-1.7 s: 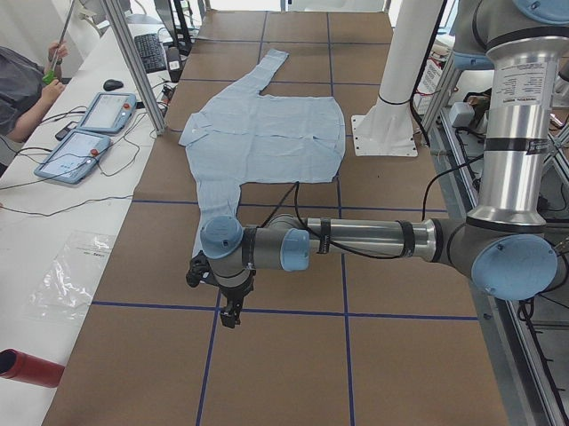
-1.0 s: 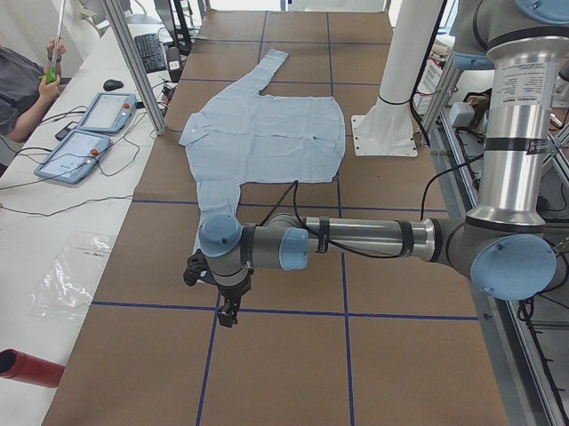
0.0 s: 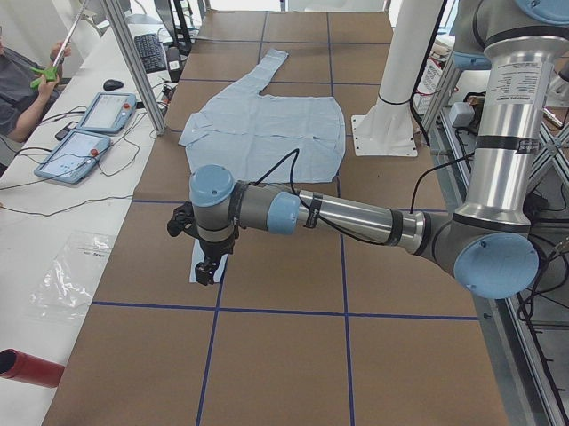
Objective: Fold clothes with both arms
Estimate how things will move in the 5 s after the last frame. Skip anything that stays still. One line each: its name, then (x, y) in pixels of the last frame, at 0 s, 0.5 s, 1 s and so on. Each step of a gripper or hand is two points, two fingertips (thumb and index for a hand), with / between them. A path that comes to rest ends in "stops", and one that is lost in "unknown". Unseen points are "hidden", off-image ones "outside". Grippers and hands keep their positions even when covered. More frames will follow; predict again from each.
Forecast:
hand on the right: (60, 43)/(68, 46) (59, 41)/(66, 44) (57, 39)/(64, 43) (55, 36)/(61, 41) (54, 37)/(60, 41) (55, 36)/(61, 39) stops
robot's right gripper: (282, 3)/outside (279, 14)/(277, 9) (277, 30)/(275, 25) (280, 45)/(278, 38) (284, 51)/(282, 45) (285, 54)/(283, 48) (285, 55)/(284, 50) (285, 56)/(284, 51) (285, 56)/(285, 53) (285, 54)/(285, 54) (280, 46)/(280, 46)

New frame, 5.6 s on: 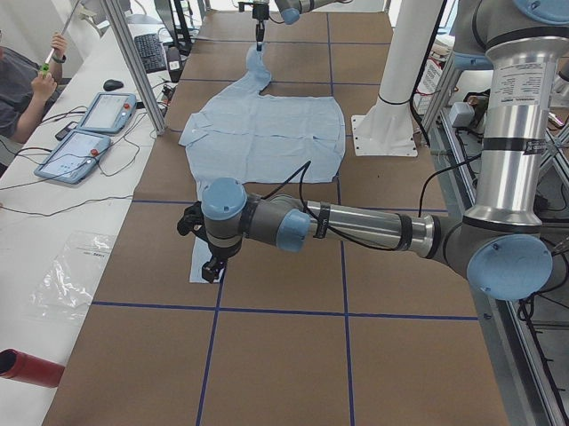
green-handled reacher tool: (61, 34) (61, 35) (62, 36) (64, 37) (56, 34) (45, 30) (31, 25) (17, 23) (35, 29) (42, 32) (47, 34)
hand on the left: (43, 73)/(52, 76) (43, 72)/(52, 76) (45, 73)/(55, 77) (48, 75)/(57, 78) (45, 69)/(55, 73) (40, 60)/(50, 65) (32, 51)/(43, 57) (17, 48)/(29, 54) (32, 60)/(43, 63) (32, 61)/(44, 62) (27, 58)/(41, 57)
hand on the right: (58, 35)/(65, 38) (58, 34)/(65, 38) (59, 36)/(66, 40) (60, 38)/(68, 41) (52, 37)/(60, 40) (40, 36)/(47, 39) (25, 34)/(33, 36) (10, 31)/(18, 33) (28, 28)/(24, 34) (37, 29)/(31, 35) (44, 30)/(37, 36)
robot's left gripper: (216, 276)/(235, 250) (216, 279)/(236, 252) (217, 281)/(236, 254) (217, 281)/(236, 254) (217, 281)/(236, 254) (216, 280)/(235, 254) (216, 279)/(235, 253) (214, 277)/(232, 250) (213, 274)/(228, 246) stops
robot's right gripper: (260, 52)/(260, 52) (239, 79)/(239, 79) (230, 109)/(230, 109) (234, 127)/(234, 127) (235, 134)/(234, 134) (235, 141)/(234, 139) (234, 142)/(232, 134) (236, 134)/(237, 125) (242, 115)/(243, 104) (251, 85)/(250, 74) (256, 63)/(253, 53)

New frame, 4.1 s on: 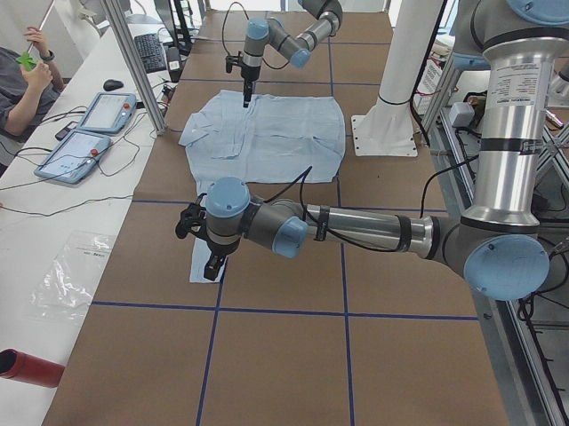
green-handled reacher tool: (39, 30) (44, 32) (48, 34) (52, 35) (56, 34) (60, 34) (62, 33) (59, 32) (57, 31) (54, 33) (51, 36)
hand on the left: (36, 63)/(47, 66) (30, 60)/(44, 61) (25, 57)/(40, 55) (23, 56)/(38, 53) (31, 61)/(43, 59) (38, 65)/(48, 65) (44, 69)/(51, 70) (43, 70)/(51, 72) stops
hand on the right: (32, 28)/(26, 34) (39, 29)/(32, 35) (46, 31)/(39, 36) (52, 32)/(46, 37) (55, 32)/(53, 37) (59, 32)/(61, 36) (62, 32)/(67, 36) (61, 32)/(62, 36) (59, 33)/(58, 37) (57, 34)/(53, 39) (52, 37)/(47, 42)
robot's left gripper: (214, 274)/(228, 246) (218, 267)/(227, 241) (220, 269)/(227, 244) (226, 277)/(230, 252) (225, 280)/(229, 254) (228, 286)/(232, 261) (233, 283)/(238, 259) (223, 280)/(228, 258) (218, 282)/(222, 262) (218, 285)/(222, 267) (219, 285)/(222, 271)
robot's right gripper: (246, 108)/(246, 97) (253, 78)/(250, 67) (258, 61)/(254, 51) (262, 53)/(259, 44) (265, 47)/(261, 40) (269, 44)/(265, 36) stops

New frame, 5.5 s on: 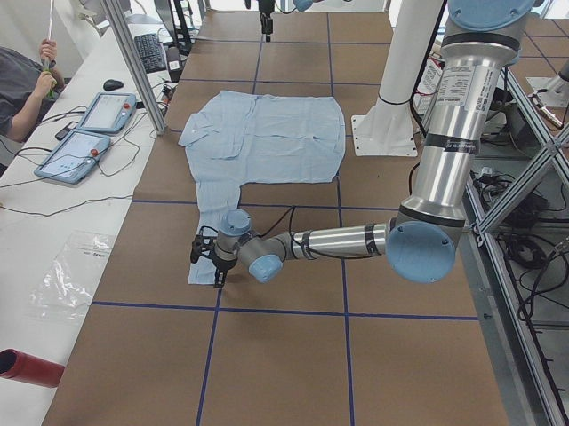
hand on the right: (48, 40)/(42, 45) (43, 39)/(37, 43) (42, 38)/(41, 42) (46, 37)/(54, 42) (50, 37)/(51, 44) (53, 38)/(48, 45) stops
robot's left gripper: (217, 285)/(220, 272) (212, 286)/(215, 273) (211, 288)/(214, 275) (212, 288)/(214, 274) (212, 288)/(215, 274) (213, 288)/(216, 274) (215, 288)/(217, 274) (217, 286)/(219, 275) (216, 276)/(217, 276) (211, 247)/(211, 247) (204, 180)/(204, 180)
robot's right gripper: (269, 43)/(265, 35) (269, 42)/(265, 34) (270, 41)/(266, 33) (270, 40)/(266, 33) (270, 40)/(266, 33) (270, 40)/(266, 33) (270, 40)/(266, 32) (270, 40)/(266, 32) (269, 39)/(265, 31) (271, 38)/(267, 31) (278, 39)/(275, 31)

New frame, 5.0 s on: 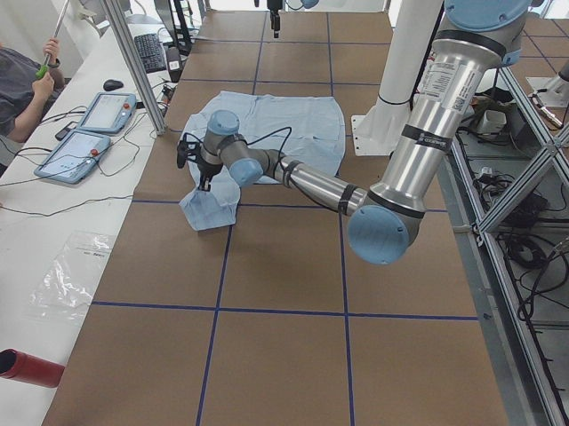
light blue long-sleeved shirt: (257, 147) (261, 141) (264, 135) stops
green-handled reacher tool: (57, 34) (54, 33) (51, 34) (52, 46) (53, 57) (53, 58) (53, 60) (50, 60) (48, 56) stops
hand on the left: (45, 74)/(52, 77) (45, 73)/(53, 77) (45, 72)/(56, 77) (51, 75)/(61, 80) (55, 77)/(64, 82) (51, 73)/(59, 77) (51, 71)/(60, 76) (51, 72)/(59, 76) (49, 71)/(58, 76) (47, 71)/(56, 76) (52, 75)/(61, 81)
robot's left gripper: (203, 187)/(203, 187) (229, 116)/(229, 116) (250, 79)/(250, 79) (252, 92)/(252, 92) (280, 96)/(279, 91) (280, 105)/(278, 87) (277, 119)/(277, 100) (288, 143)/(288, 124) (295, 146)/(295, 126) stops
robot's right gripper: (277, 39)/(274, 31) (282, 39)/(280, 30) (283, 39)/(281, 30) (282, 39)/(281, 30) (282, 40)/(280, 31) (281, 40)/(279, 31) (280, 47)/(280, 39) (296, 70)/(296, 62) (321, 92)/(321, 83) (333, 105)/(332, 95) (328, 105)/(328, 95)

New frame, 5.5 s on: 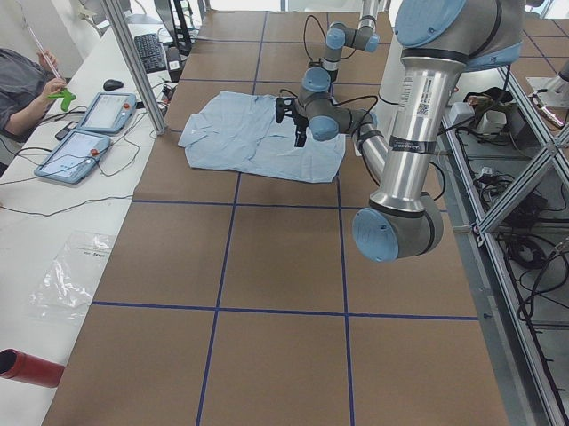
green-handled reacher tool: (47, 59) (47, 56) (47, 54) (47, 52) (37, 47) (28, 42) (29, 39) (30, 38) (37, 43) (47, 40) (54, 38)
hand on the left: (57, 80)/(67, 86) (54, 79)/(63, 85) (50, 79)/(59, 84) (47, 78)/(55, 83) (27, 71)/(36, 78) (8, 64)/(17, 73) (12, 67)/(21, 75) (15, 70)/(25, 77) (16, 72)/(25, 79) (20, 70)/(30, 77) (23, 68)/(34, 76)
hand on the right: (44, 51)/(46, 57) (46, 49)/(46, 55) (47, 46)/(46, 53) (48, 44)/(46, 51) (41, 37)/(38, 43) (35, 29)/(30, 34) (36, 27)/(31, 31) (38, 26)/(33, 29) (43, 26)/(38, 29) (53, 27)/(48, 33) (60, 28)/(55, 35)
robot's left gripper: (296, 146)/(296, 126) (296, 146)/(296, 126) (296, 146)/(296, 126) (296, 145)/(296, 125) (296, 145)/(296, 125) (295, 145)/(296, 125) (295, 145)/(296, 125) (295, 145)/(296, 125) (295, 147)/(295, 127) (296, 154)/(296, 134) (322, 166)/(318, 148)

